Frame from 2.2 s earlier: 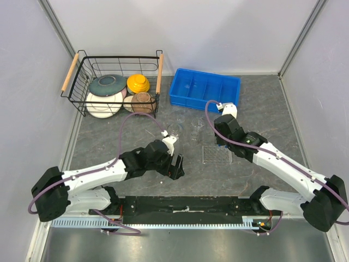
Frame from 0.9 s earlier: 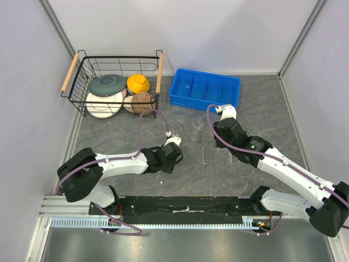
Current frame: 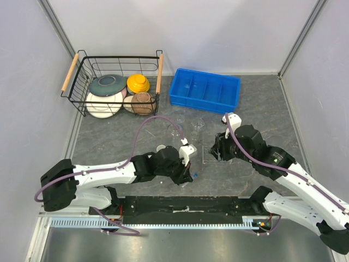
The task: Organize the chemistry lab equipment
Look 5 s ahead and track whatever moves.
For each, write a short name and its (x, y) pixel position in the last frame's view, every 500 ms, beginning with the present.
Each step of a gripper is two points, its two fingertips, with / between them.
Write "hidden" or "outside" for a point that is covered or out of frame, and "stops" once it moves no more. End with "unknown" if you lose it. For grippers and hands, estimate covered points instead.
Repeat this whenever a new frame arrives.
robot's left gripper: (192, 179)/(192, 179) (192, 184)/(192, 184) (190, 183)/(190, 183) (190, 180)/(190, 180) (190, 169)/(192, 178) (179, 162)/(188, 169) (175, 164)/(185, 170) stops
robot's right gripper: (209, 151)/(216, 148) (197, 170)/(203, 164) (192, 176)/(196, 171) (190, 178)/(191, 176) (192, 171)/(192, 171) (214, 152)/(214, 152) (218, 142)/(218, 142) (216, 140)/(216, 140) (217, 139)/(217, 139) (217, 141)/(217, 141) (217, 142)/(217, 142)

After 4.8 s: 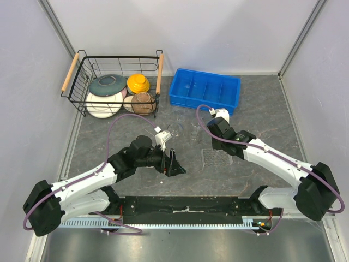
clear test tube rack: (217, 157) (217, 157) (217, 157) (217, 157) (217, 157) (217, 157) (215, 157) (210, 156) (213, 155) (235, 153) (256, 151)
robot's left gripper: (175, 165)/(185, 171) (175, 165)/(185, 171) (175, 165)/(185, 171) (175, 165)/(185, 171) (175, 166)/(185, 171) (172, 165)/(183, 170) (167, 164)/(179, 169) (163, 165)/(175, 170) stops
robot's right gripper: (217, 142)/(217, 142) (217, 143)/(217, 143) (216, 145)/(216, 145) (214, 146)/(218, 145) (215, 147)/(219, 146) (210, 141)/(216, 139) (197, 159)/(203, 156) (191, 161)/(198, 158) (197, 158)/(205, 156) (215, 151)/(223, 151) (230, 145)/(239, 147)

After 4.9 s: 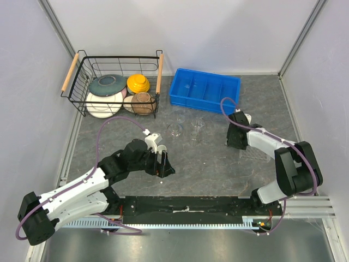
blue divided bin: (205, 91) (205, 91) (205, 91) (205, 91) (205, 91) (205, 91) (205, 91) (205, 91) (206, 91) (211, 96) (216, 105)
clear test tube rack: (255, 151) (264, 151) stops
robot's left gripper: (162, 166)/(174, 171) (160, 162)/(173, 166) (161, 145)/(177, 148) (153, 139)/(170, 139) (150, 146)/(166, 146) (149, 146)/(165, 147) (149, 146)/(166, 147) (150, 148)/(166, 149) (150, 151)/(166, 151) (150, 151)/(165, 152) (150, 154)/(165, 156)
robot's right gripper: (228, 145)/(237, 147) (238, 139)/(247, 143) (225, 101)/(235, 105) (213, 118)/(224, 119) (215, 123)/(225, 124) (213, 103)/(224, 104) (218, 92)/(228, 95) (218, 95)/(225, 96) (221, 98)/(221, 98) (226, 104)/(226, 104) (229, 114)/(229, 114)

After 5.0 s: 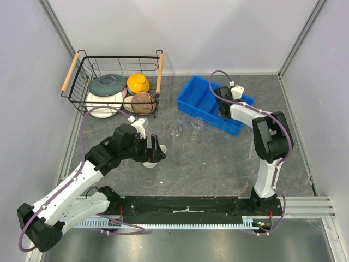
blue divided bin: (216, 105) (214, 113) (209, 119) (200, 124) (191, 131) (189, 133) stops
clear glass funnel: (179, 121) (179, 121) (178, 122) (172, 129) (166, 137) (164, 140) (163, 142) stops
round glass flask: (175, 129) (175, 129) (174, 131) (168, 139) (162, 148) (160, 152) (159, 153) stops
small glass flask: (198, 123) (196, 127) (189, 133) (182, 141) (178, 150) (176, 153) stops
small glass beaker: (195, 135) (195, 135) (193, 139) (193, 144) (189, 152) (188, 155) stops
small white crucible: (161, 150) (161, 150) (161, 150) (161, 151) (160, 162) (159, 168) (158, 172) (159, 175) (161, 174) (159, 175) (158, 176)
robot's left gripper: (150, 155)/(165, 156) (149, 158)/(164, 159) (148, 159)/(162, 161) (148, 161)/(162, 162) (147, 161)/(161, 163) (147, 161)/(161, 163) (147, 162)/(161, 164) (146, 158)/(160, 160) (138, 140)/(155, 141) (132, 138)/(149, 139) (133, 139)/(150, 140)
robot's right gripper: (229, 115)/(229, 115) (226, 123)/(226, 123) (222, 128)/(222, 128) (215, 133)/(215, 133) (207, 138)/(207, 138) (203, 142)/(203, 142) (204, 141)/(205, 141) (204, 136)/(212, 137) (192, 127)/(203, 126) (176, 148)/(186, 144) (168, 142)/(175, 139)

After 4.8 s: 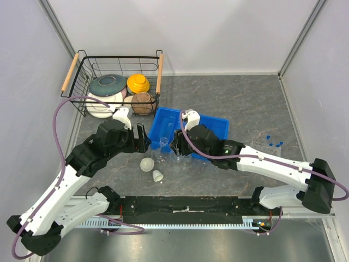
clear glass funnel: (163, 143) (163, 143) (163, 143) (163, 143) (163, 144) (162, 144) (162, 144) (162, 144) (162, 138) (164, 133) (173, 130)
robot's left gripper: (132, 140)/(150, 141) (133, 139)/(150, 141) (133, 139)/(150, 141) (133, 139)/(150, 141) (133, 139)/(150, 141) (133, 140)/(150, 141) (133, 140)/(150, 141) (134, 140)/(151, 141) (134, 141)/(151, 142) (137, 141)/(154, 143) (155, 140)/(166, 150)
robot's right gripper: (170, 145)/(178, 141) (166, 140)/(172, 137) (165, 138)/(171, 136) (165, 139)/(170, 137) (164, 140)/(167, 139) (164, 140)/(164, 140) (164, 140)/(164, 140) (166, 140)/(166, 140) (164, 137)/(164, 137) (168, 129)/(168, 129) (179, 124)/(179, 124)

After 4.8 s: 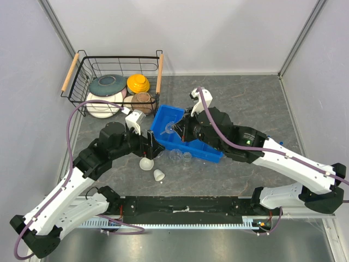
clear glass funnel: (169, 129) (180, 134) (188, 138) (181, 141) (179, 142) (179, 143) (185, 135) (180, 114) (167, 101) hidden hidden
robot's left gripper: (150, 141)/(164, 147) (160, 137)/(169, 151) (172, 129)/(180, 145) (184, 141)/(184, 159) (184, 148)/(184, 157) (186, 152)/(186, 152) (188, 150)/(188, 150) (187, 118)/(187, 118) (168, 110)/(168, 110) (159, 119)/(159, 119) (167, 126)/(167, 126)
robot's right gripper: (173, 125)/(173, 125) (190, 127)/(190, 127) (194, 134)/(194, 134) (185, 136)/(185, 136) (182, 137)/(182, 137) (182, 138)/(182, 138) (183, 132)/(199, 126) (208, 122)/(226, 119) (209, 127)/(226, 124) (206, 129)/(222, 126) (205, 131)/(221, 128)

